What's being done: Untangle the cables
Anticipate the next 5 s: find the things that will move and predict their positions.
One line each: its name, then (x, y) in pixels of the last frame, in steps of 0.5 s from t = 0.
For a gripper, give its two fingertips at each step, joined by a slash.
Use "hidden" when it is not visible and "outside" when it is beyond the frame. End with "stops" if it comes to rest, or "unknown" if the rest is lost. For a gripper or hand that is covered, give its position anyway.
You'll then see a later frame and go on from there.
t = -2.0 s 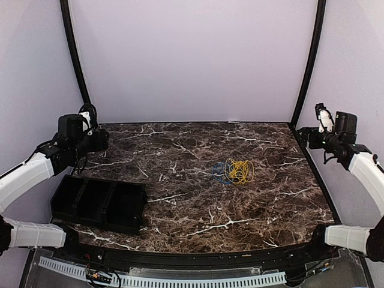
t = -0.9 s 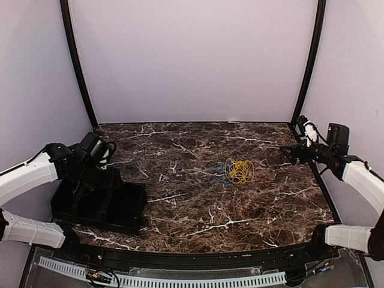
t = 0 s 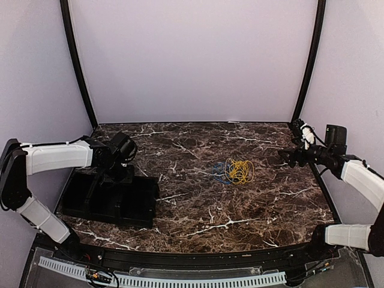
black three-compartment bin: (110, 199) (141, 170) (149, 164) stops
blue cable: (221, 173) (221, 173) (221, 173) (220, 173) (203, 205) (202, 205) (202, 205) (202, 206) (203, 207) (203, 207) (200, 203)
blue cable: (223, 173) (223, 173) (223, 173) (221, 174) (205, 205) (204, 206) stops
yellow cable: (239, 172) (239, 172) (239, 172) (238, 175) (221, 204) (220, 204) (220, 204) (217, 206) stops
yellow cable: (239, 172) (239, 172) (239, 172) (238, 175) (221, 204) (220, 205) (220, 205) (217, 206) stops
robot's left gripper: (125, 182)/(131, 182) (158, 155)/(164, 155) (153, 150)/(168, 149) (145, 160)/(159, 160) (149, 168)/(161, 169) (171, 188)/(179, 192) (180, 198)/(187, 205) (183, 196)/(187, 204) (188, 197)/(191, 205) (196, 196)/(198, 201) (189, 191)/(189, 192)
robot's right gripper: (278, 152)/(291, 140) (279, 152)/(291, 141) (262, 156)/(274, 143) (233, 167)/(241, 158) (217, 202)/(218, 188) (226, 194)/(226, 175) (218, 207)/(215, 183) (217, 218)/(213, 195) (217, 220)/(214, 198) (217, 221)/(215, 198) (218, 214)/(217, 200)

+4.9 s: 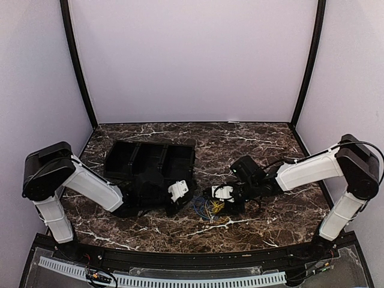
blue cable: (202, 206) (190, 186) (168, 166) (125, 118) (54, 40) (99, 114) (131, 139) (125, 134) (126, 113) (112, 121) (112, 119)
yellow cable: (217, 207) (214, 204) (214, 203) (213, 204) (212, 203) (215, 194) (223, 195) (225, 200) (225, 207) stops
yellow cable: (217, 207) (214, 204) (214, 203) (213, 204) (212, 203) (215, 195) (223, 197) (224, 204) (224, 208) stops
robot's left gripper: (192, 197)/(192, 197) (166, 163)/(166, 163) (127, 124)/(128, 125) (77, 62)/(77, 62) outside (71, 59)/(71, 59) (105, 97)/(105, 97) (111, 90)/(111, 90) (101, 72)/(101, 71) (93, 76)/(93, 76) (95, 79)/(96, 79)
robot's right gripper: (217, 215)/(216, 199) (216, 207)/(216, 201) (215, 205)/(215, 201) (216, 205)/(216, 203) (215, 204)/(215, 203) (219, 197)/(220, 184) (230, 190)/(230, 168) (236, 193)/(237, 175) (247, 202)/(247, 182) (245, 213)/(247, 192) (241, 214)/(242, 194)

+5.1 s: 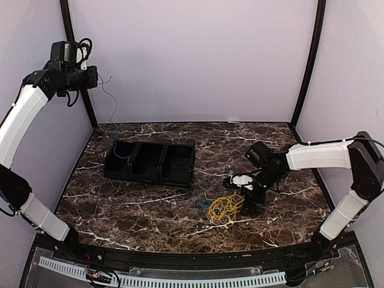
blue cable: (113, 119) (108, 107) (119, 127) (104, 97) (110, 127) (121, 137) (123, 146) (124, 156) (123, 160) (123, 161) hidden
robot's left gripper: (95, 78)/(96, 78) (90, 66)/(90, 66) (99, 91)/(99, 91) (83, 59)/(83, 59) (92, 85)/(92, 85) (107, 110)/(108, 110) (103, 126)/(103, 126) (110, 139)/(111, 139) (121, 154)/(123, 154) (109, 141)/(121, 139) (170, 156)/(176, 165)

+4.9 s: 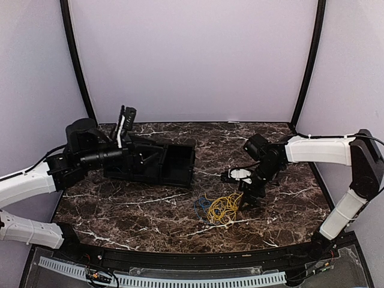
yellow cable: (225, 209) (225, 209) (225, 209) (225, 209) (225, 209) (225, 209) (227, 202) (227, 201) (216, 195) (202, 187) (183, 175)
yellow cable: (225, 209) (225, 209) (225, 209) (225, 209) (225, 209) (225, 209) (226, 208) (226, 209) (221, 207) (217, 208) (217, 210)
robot's left gripper: (156, 144)/(163, 151) (218, 195)/(225, 207) (232, 197)/(235, 200) (209, 197)/(209, 197) (200, 197)/(203, 199) (205, 193)/(212, 200) (222, 190)/(230, 203) (230, 194)/(231, 196) (215, 182)/(215, 182) (192, 167)/(192, 168) (172, 160)/(172, 160)
robot's right gripper: (240, 210)/(240, 190) (239, 210)/(239, 192) (238, 211)/(239, 193) (246, 194)/(245, 174) (240, 207)/(238, 192) (238, 200)/(238, 200) (233, 185)/(233, 185) (236, 191)/(236, 191) (236, 198)/(235, 189) (224, 196)/(220, 175) (198, 205)/(195, 185)

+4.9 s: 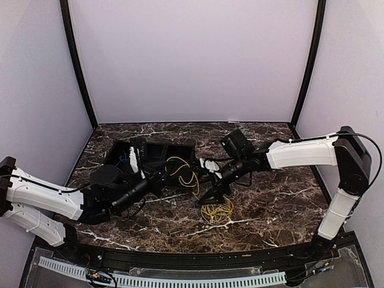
blue cable: (204, 210) (202, 212) (205, 210) (208, 206) stops
yellow cable: (186, 177) (164, 161) (108, 125) (93, 109) (108, 128) (130, 142) (141, 147) (148, 147) (152, 144) (147, 157) (148, 166)
yellow cable: (217, 210) (218, 209) (226, 207) (228, 207) stops
robot's left gripper: (174, 162)/(174, 162) (142, 138)/(142, 138) (87, 81)/(87, 81) (69, 57)/(70, 56) (106, 101)/(106, 101) (121, 118)/(122, 118) (136, 124)/(137, 124) (143, 133)/(144, 133) (143, 127)/(143, 127) (143, 141)/(143, 141) (148, 157)/(150, 157)
robot's right gripper: (199, 204)/(195, 184) (195, 212)/(194, 202) (203, 209)/(203, 207) (211, 205)/(210, 190) (223, 179)/(224, 159) (251, 163)/(258, 149) (255, 160)/(263, 146) (255, 161)/(263, 146) (255, 163)/(263, 148) stops

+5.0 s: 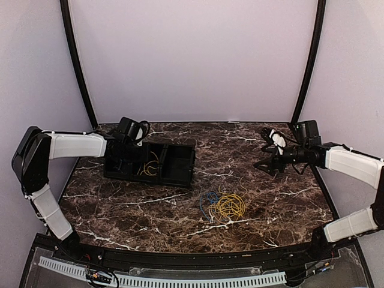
yellow cable: (229, 206) (229, 206) (229, 206) (229, 206) (229, 206) (229, 206) (229, 205) (233, 199) (238, 185) (243, 149) (253, 122)
robot's left gripper: (148, 156)/(149, 156) (143, 155)/(152, 155) (155, 131)/(164, 135) (175, 152)/(181, 159) (185, 177)/(193, 182) (197, 190)/(205, 196) (202, 193)/(211, 199) (219, 186)/(230, 198) (244, 187)/(248, 192) (239, 197)/(240, 198) (233, 200)/(234, 201)
robot's right gripper: (255, 165)/(262, 150) (255, 167)/(262, 151) (254, 170)/(260, 155) (248, 177)/(253, 167) (247, 176)/(251, 163) (242, 199)/(243, 188) (235, 194)/(235, 194) (236, 174)/(236, 174) (238, 157)/(238, 157) (254, 98)/(254, 98) (276, 55)/(275, 55)

